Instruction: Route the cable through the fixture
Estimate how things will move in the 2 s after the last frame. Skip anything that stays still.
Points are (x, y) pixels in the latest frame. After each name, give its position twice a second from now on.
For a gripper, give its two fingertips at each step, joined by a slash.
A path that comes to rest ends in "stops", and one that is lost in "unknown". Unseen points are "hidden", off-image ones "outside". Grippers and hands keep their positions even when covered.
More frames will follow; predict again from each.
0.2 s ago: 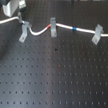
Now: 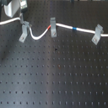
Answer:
white cable: (47, 31) (43, 41) (43, 42) (44, 38) (44, 35)
robot gripper: (22, 24)/(23, 22) (27, 13)/(28, 11) (26, 16)/(27, 14) (21, 18)/(22, 16) (19, 19)/(20, 17)

